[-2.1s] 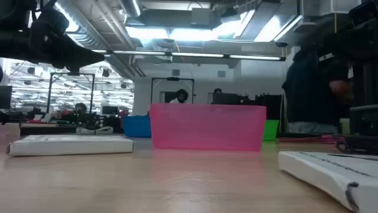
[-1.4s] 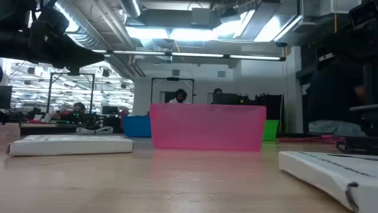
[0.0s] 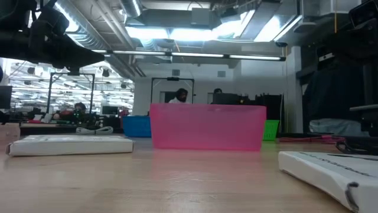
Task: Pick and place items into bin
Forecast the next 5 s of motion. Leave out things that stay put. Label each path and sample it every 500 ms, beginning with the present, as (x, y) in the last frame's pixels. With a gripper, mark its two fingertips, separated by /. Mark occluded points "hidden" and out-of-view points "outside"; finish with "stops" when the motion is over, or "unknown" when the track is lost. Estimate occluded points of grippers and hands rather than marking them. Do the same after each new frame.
robot's left gripper: (104, 60)/(104, 59) (104, 59)/(104, 59) (104, 60)/(104, 59) (104, 60)/(104, 59) (104, 59)/(104, 59) (103, 59)/(103, 58) (104, 49)/(104, 49) (112, 40)/(112, 40) (115, 51)/(115, 51) (102, 64)/(102, 64) (94, 72)/(94, 72)
robot's right gripper: (325, 37)/(325, 37) (325, 37)/(325, 37) (325, 37)/(325, 37) (325, 37)/(325, 37) (325, 37)/(325, 37) (325, 35)/(325, 35) (310, 37)/(310, 37) (295, 25)/(295, 25) (288, 32)/(288, 32) (288, 33)/(288, 33) (287, 36)/(287, 36)

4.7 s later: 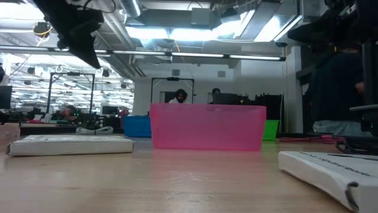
bundled white cable: (94, 130) (94, 130) (94, 130) (94, 130) (94, 130) (94, 130) (94, 130) (94, 130) (95, 127) (96, 123) (97, 119)
robot's left gripper: (98, 69)/(98, 69) (92, 73)/(93, 73) (90, 76)/(95, 77) (88, 83)/(94, 82) (83, 98)/(89, 100) (90, 108)/(95, 110) (93, 122)/(98, 124) (87, 130)/(92, 132) (88, 131)/(90, 132) (90, 131)/(90, 131) (93, 117)/(93, 117)
robot's right gripper: (288, 33)/(288, 33) (287, 41)/(287, 41) (287, 43)/(287, 43) stops

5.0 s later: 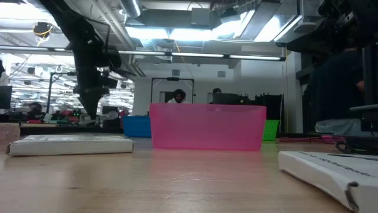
bundled white cable: (97, 119) (105, 88) (113, 58) (119, 43) (125, 39) (145, 45) (171, 55) (189, 62) (192, 59) (199, 86) hidden
robot's left gripper: (93, 117)/(93, 117) (104, 81)/(104, 81) (107, 52)/(107, 52) (119, 49)/(118, 49) (123, 41)/(123, 41) (139, 47)/(139, 47) (173, 58)/(173, 58) (182, 71)/(182, 71) (180, 62)/(180, 62) (194, 91)/(194, 91) (193, 125)/(193, 125)
robot's right gripper: (287, 45)/(287, 45) (287, 45)/(287, 45) (287, 45)/(287, 45) (287, 45)/(287, 45) (287, 45)/(287, 45) (286, 43)/(286, 43) (287, 47)/(287, 47) (288, 50)/(288, 50) (288, 50)/(288, 50) (287, 52)/(287, 52) (286, 55)/(286, 55)

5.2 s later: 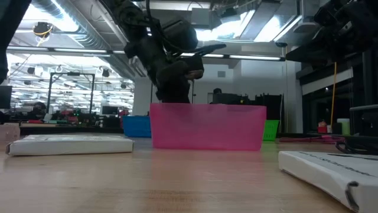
robot's left gripper: (194, 124)/(194, 124) (194, 123)/(195, 123) (195, 91)/(195, 91) (181, 47)/(181, 47) (170, 57)/(170, 57) (161, 50)/(161, 50) (159, 44)/(159, 43) stops
robot's right gripper: (286, 55)/(286, 55) (286, 56)/(286, 56) (286, 56)/(286, 56) (285, 61)/(285, 61) (281, 59)/(281, 59) (281, 66)/(281, 66) (286, 69)/(286, 69) (299, 84)/(299, 84) (305, 90)/(305, 91) (302, 102)/(305, 102) (304, 118)/(308, 117)

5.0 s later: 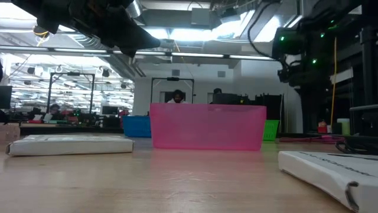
bundled red cable: (311, 140) (311, 140) (311, 139) (310, 139) (310, 138) (306, 127) (282, 94) (258, 61) (238, 47) (223, 53) (211, 73)
robot's right gripper: (304, 118)/(308, 117) (300, 135)/(305, 132) (295, 145)/(299, 142) (297, 145)/(298, 144) (299, 141)/(299, 141) (295, 133)/(295, 133) (274, 101)/(274, 101) (246, 52)/(246, 52) (228, 39)/(228, 39) (218, 31)/(218, 31) (198, 54)/(198, 54)

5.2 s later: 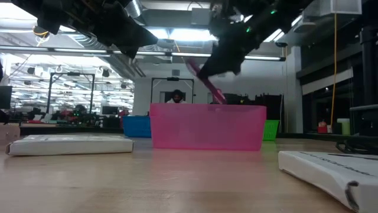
bundled red cable: (206, 82) (206, 92) (205, 101) (204, 111) (208, 112) (211, 115) hidden hidden hidden hidden hidden
robot's left gripper: (157, 41)/(157, 41) (157, 41)/(157, 41) (157, 41)/(157, 41) (157, 41)/(157, 41) (157, 41)/(157, 41) (157, 41)/(157, 41) (157, 41)/(157, 41) (153, 51)/(152, 51) (127, 55)/(127, 55) (66, 60)/(64, 60) (73, 64)/(56, 60)
robot's right gripper: (198, 76)/(198, 76) (189, 101)/(189, 101) (195, 107)/(196, 107) (197, 108)/(197, 108) (199, 109)/(199, 109) (202, 111)/(202, 111) (201, 111)/(202, 111) (204, 73)/(204, 74) (205, 51)/(205, 51) (208, 47)/(208, 47) (203, 59)/(203, 59)

